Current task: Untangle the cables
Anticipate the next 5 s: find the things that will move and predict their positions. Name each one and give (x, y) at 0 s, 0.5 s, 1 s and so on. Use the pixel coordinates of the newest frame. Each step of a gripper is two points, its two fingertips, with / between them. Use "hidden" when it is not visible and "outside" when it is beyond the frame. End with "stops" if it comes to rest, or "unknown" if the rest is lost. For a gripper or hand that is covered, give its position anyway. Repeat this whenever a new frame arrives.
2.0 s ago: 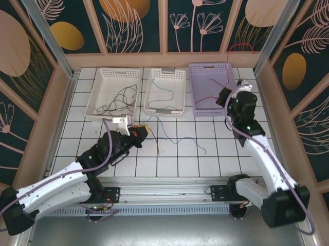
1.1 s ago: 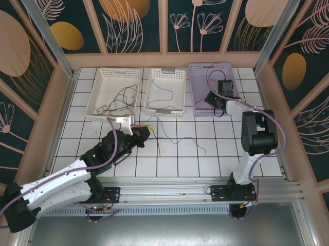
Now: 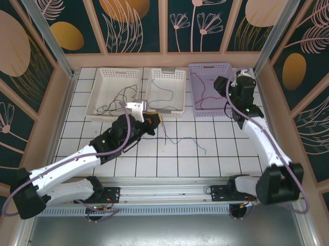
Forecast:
red cable: (161, 121) (190, 85) (224, 81) (221, 86) (218, 91) (221, 90) (227, 89) (226, 90) (220, 90) (217, 93) (215, 95)
robot's left gripper: (159, 114)/(159, 114) (190, 75)/(190, 75) (227, 66)/(227, 66) (225, 78)/(225, 78) (223, 87)/(223, 87) (226, 87)/(226, 87) (233, 79)/(233, 79) (231, 82)/(231, 82) (223, 87)/(225, 88) (217, 90)/(227, 90) (213, 92)/(227, 92)
robot's right gripper: (218, 80)/(226, 84) (225, 97)/(240, 105) (239, 111)/(255, 119) (242, 117)/(258, 124) stops

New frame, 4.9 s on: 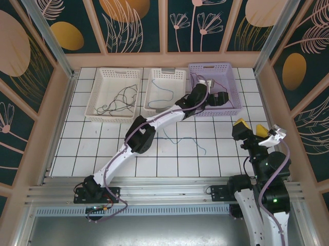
blue cable: (167, 135) (167, 135) (167, 135) (167, 135) (167, 135) (167, 135) (167, 136) (161, 125) (156, 106) (161, 83) (165, 86)
robot's left gripper: (213, 95)/(226, 95) (198, 58)/(217, 59) (144, 91)/(165, 93) (93, 116)/(115, 112) (82, 122)/(103, 116) (82, 123)/(103, 117) (82, 123)/(103, 116) (82, 123)/(103, 116) (82, 123)/(103, 116) (84, 122)/(106, 116) (86, 122)/(108, 117)
robot's right gripper: (240, 119)/(257, 124) (232, 116)/(249, 121) (193, 128)/(208, 128) (171, 141)/(186, 137) (165, 138)/(175, 135) (165, 136)/(170, 134) (168, 135)/(169, 134) (164, 126)/(164, 126) (158, 96)/(158, 96) (159, 64)/(159, 64) (172, 60)/(172, 60)

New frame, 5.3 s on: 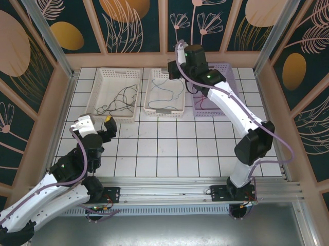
robot's left gripper: (86, 122)/(108, 117) (86, 122)/(108, 117) (87, 122)/(109, 117) (88, 122)/(110, 117) (89, 122)/(111, 117) (91, 124)/(113, 120) (93, 127)/(114, 123) (93, 123)/(114, 120) (88, 118)/(107, 112) (87, 113)/(106, 108) (84, 115)/(102, 111)
robot's right gripper: (170, 65)/(170, 65) (165, 82)/(165, 82) (164, 92)/(164, 92) (159, 95)/(166, 94) (162, 92)/(172, 89) (181, 83)/(200, 80) (226, 98)/(245, 105) (230, 116)/(247, 123) (228, 111)/(245, 116) stops

